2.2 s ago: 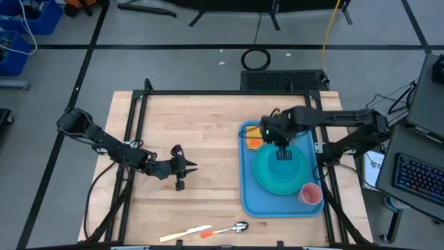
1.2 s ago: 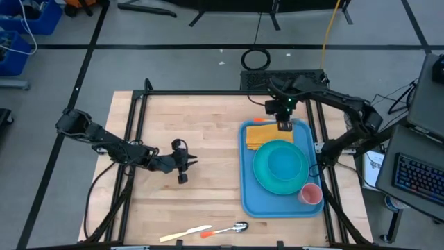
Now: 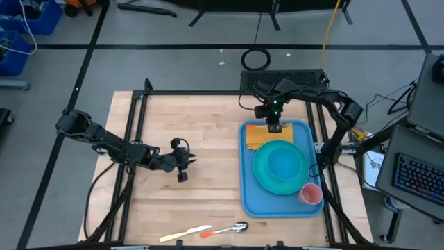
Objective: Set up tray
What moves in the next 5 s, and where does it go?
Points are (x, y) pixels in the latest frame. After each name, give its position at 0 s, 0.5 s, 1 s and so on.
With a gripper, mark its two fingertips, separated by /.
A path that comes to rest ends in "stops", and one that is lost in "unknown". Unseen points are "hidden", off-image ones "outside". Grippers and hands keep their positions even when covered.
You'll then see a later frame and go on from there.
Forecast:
robot's right gripper: (269, 126)/(269, 126) (271, 127)/(271, 127) (273, 130)/(273, 130) (272, 127)/(272, 127) (271, 126)/(271, 126) (274, 130)/(274, 130) (273, 127)/(273, 127) (273, 127)/(272, 127) (272, 128)/(271, 124) (260, 124)/(260, 120) (239, 156)/(239, 152)

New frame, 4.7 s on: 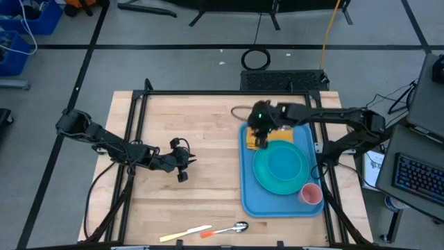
robot's right gripper: (250, 133)/(251, 128) (234, 171)/(234, 166) (229, 200)/(228, 195) (227, 206)/(225, 201) (217, 193)/(216, 188) (201, 177)/(201, 172) (198, 166)/(199, 162) (203, 182)/(203, 177) (215, 196)/(215, 190) (222, 218)/(221, 212) (220, 237)/(219, 231)

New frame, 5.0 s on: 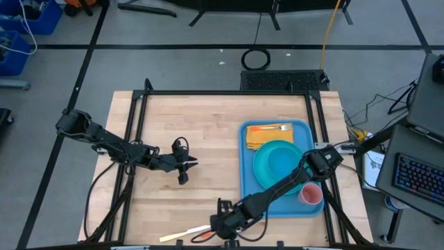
orange-handled spoon: (225, 230) (225, 230) (225, 230) (225, 230) (225, 230) (224, 230) (226, 219) (236, 189) (236, 157) (246, 137) (259, 127)
robot's right gripper: (220, 237)/(219, 231) (227, 235)/(226, 229) (227, 234)/(226, 228) (227, 235)/(226, 230) (227, 233)/(227, 232) (225, 232)/(225, 231) (226, 225)/(226, 225) (235, 194)/(235, 194) (245, 161)/(245, 161) (250, 136)/(250, 136) (258, 127)/(258, 127)

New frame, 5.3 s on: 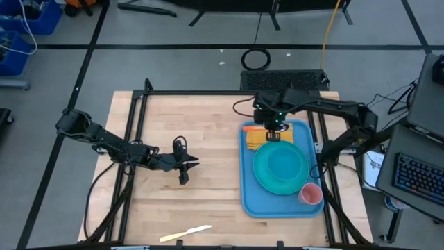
orange-handled spoon: (266, 127) (269, 128) (271, 129) (272, 130) stops
robot's right gripper: (265, 127)/(265, 127) (274, 130)/(274, 130) stops

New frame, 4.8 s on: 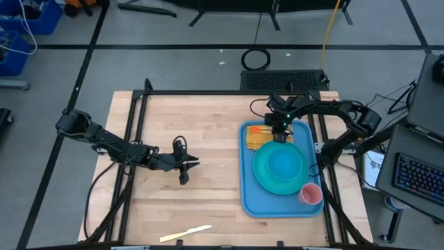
robot's left gripper: (199, 159)/(200, 163) (199, 159)/(200, 163) (199, 159)/(200, 163) (199, 159)/(200, 162) (199, 159)/(200, 163) (199, 159)/(200, 163) (199, 159)/(200, 163) (199, 159)/(200, 163) (200, 159)/(201, 162) (200, 170)/(201, 173) (184, 190)/(184, 193)
robot's right gripper: (272, 132)/(272, 131) (271, 133)/(271, 131) (270, 133)/(270, 129) (259, 126)/(260, 122) (235, 115)/(236, 112) (220, 147)/(220, 144) (224, 179)/(223, 176) (244, 177)/(244, 177) (272, 149)/(272, 149) (285, 133)/(285, 133) (284, 135)/(284, 135)

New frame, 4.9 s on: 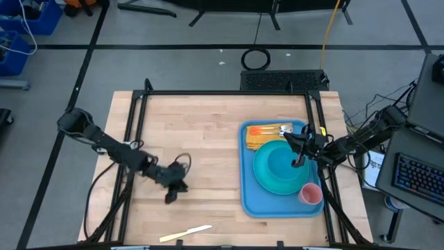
yellow-handled knife: (186, 233) (186, 233) (186, 233) (186, 232) (186, 231) (186, 231) (186, 231) (186, 229) (187, 232) (186, 223) (184, 211)
robot's left gripper: (189, 187)/(189, 190) (168, 206)/(168, 212) (163, 218)/(162, 230) (165, 226)/(163, 239) (165, 229)/(163, 242) (165, 232)/(162, 245) (168, 230)/(165, 243) (171, 228)/(169, 237) (171, 230)/(170, 234) (170, 230)/(169, 235) (171, 209)/(170, 213)

